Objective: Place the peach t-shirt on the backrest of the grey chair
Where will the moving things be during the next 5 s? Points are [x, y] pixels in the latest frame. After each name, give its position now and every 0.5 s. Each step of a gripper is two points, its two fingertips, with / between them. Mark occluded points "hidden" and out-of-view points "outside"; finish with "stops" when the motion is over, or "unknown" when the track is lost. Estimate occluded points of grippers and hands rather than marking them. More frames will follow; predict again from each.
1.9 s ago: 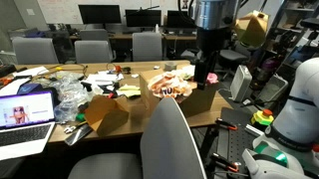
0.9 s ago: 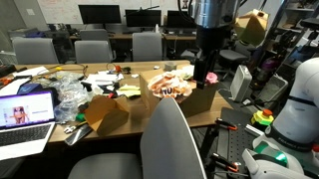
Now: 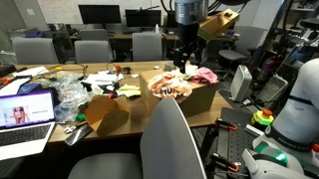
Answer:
gripper: [197, 60]/[183, 72] [190, 60]/[175, 67] [187, 68]/[172, 73] [180, 73]/[165, 75] [179, 75]/[164, 75] [177, 77]/[163, 77] [175, 81]/[161, 79] [177, 87]/[163, 86] [175, 89]/[164, 89] [170, 89]/[167, 89] [171, 84]/[168, 84]

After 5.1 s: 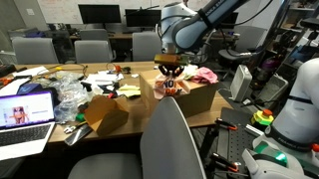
peach t-shirt: [171, 86] [178, 76] [180, 74] [179, 79] [179, 86] [181, 98] [180, 111] [178, 117] [178, 118] [178, 117] [178, 115]
gripper: [172, 81]/[169, 81] [180, 69]/[177, 69] [184, 64]/[180, 65] [182, 65]/[178, 67] [184, 73]/[181, 75] [187, 87]/[184, 90] [185, 102]/[183, 105] [184, 109]/[182, 113] [184, 104]/[178, 115] [185, 88]/[173, 103] [201, 75]/[186, 87]

